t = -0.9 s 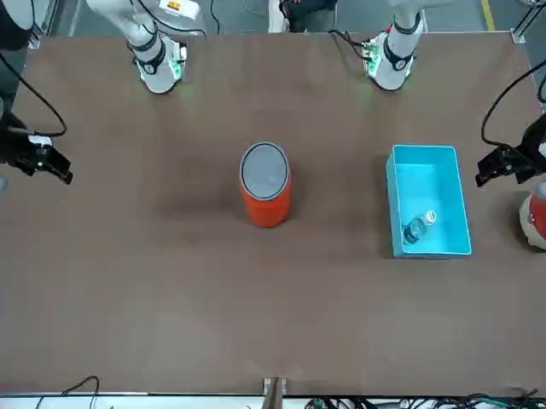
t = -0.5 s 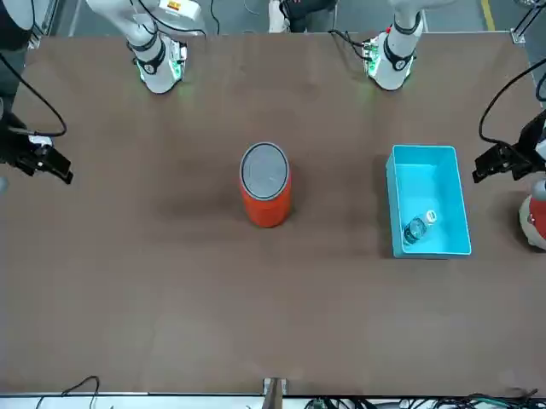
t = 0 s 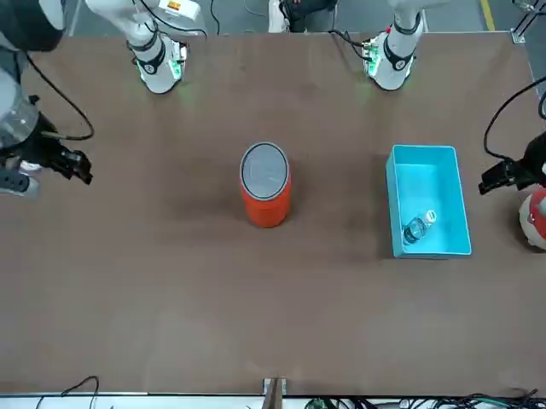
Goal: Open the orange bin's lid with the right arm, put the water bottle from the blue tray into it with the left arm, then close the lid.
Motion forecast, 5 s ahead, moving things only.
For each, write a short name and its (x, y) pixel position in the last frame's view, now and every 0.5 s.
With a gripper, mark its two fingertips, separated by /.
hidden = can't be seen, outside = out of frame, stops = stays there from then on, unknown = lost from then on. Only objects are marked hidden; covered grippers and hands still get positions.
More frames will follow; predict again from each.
clear water bottle: (419, 227) (419, 227) (419, 227) (419, 227) (422, 226) (428, 226) (417, 213) (394, 190) (358, 173) (304, 161) (278, 164)
left gripper: (87, 183)/(91, 177) (143, 181)/(149, 173) (218, 158)/(225, 149) (245, 169)/(253, 161) (262, 178)/(272, 170) (267, 180)/(277, 173) (267, 176)/(277, 168) (263, 167)/(273, 160) (248, 165)/(259, 157) (217, 172)/(228, 164) (209, 174)/(220, 166)
right gripper: (482, 194)/(479, 186) (454, 210)/(451, 203) (426, 210)/(423, 202) (423, 217)/(419, 209) (425, 221)/(420, 213) (434, 221)/(429, 212) (424, 206)/(419, 198) (402, 182)/(396, 174) (366, 163)/(359, 154) (309, 151)/(302, 142) (280, 153)/(272, 146)

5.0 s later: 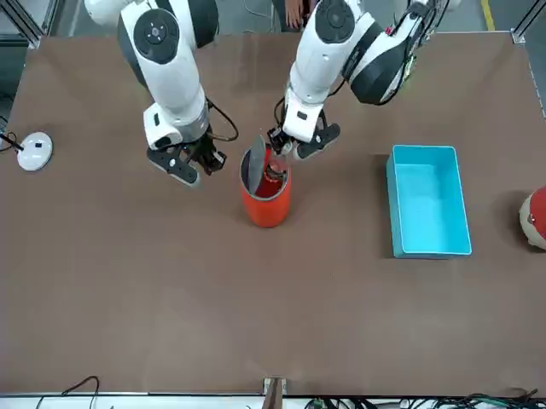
grey bin lid: (256, 164) (256, 164) (256, 165) (255, 166) (257, 167) (262, 170) stops
clear water bottle: (278, 164) (274, 176) (272, 180) (269, 184) (268, 186) hidden hidden hidden hidden hidden hidden
left gripper: (209, 174)/(220, 166) (209, 174)/(220, 166) (227, 166)/(237, 158) (245, 157)/(255, 150) (259, 159)/(268, 151) (266, 174)/(276, 166) (269, 182)/(279, 175) (269, 183)/(279, 176) (239, 180)/(249, 173) (201, 178)/(212, 171) (141, 175)/(149, 168)
right gripper: (280, 153)/(272, 146) (275, 156)/(267, 148) (333, 181)/(326, 173) (391, 207)/(386, 198) (434, 212)/(430, 203) (453, 187)/(450, 178) stops

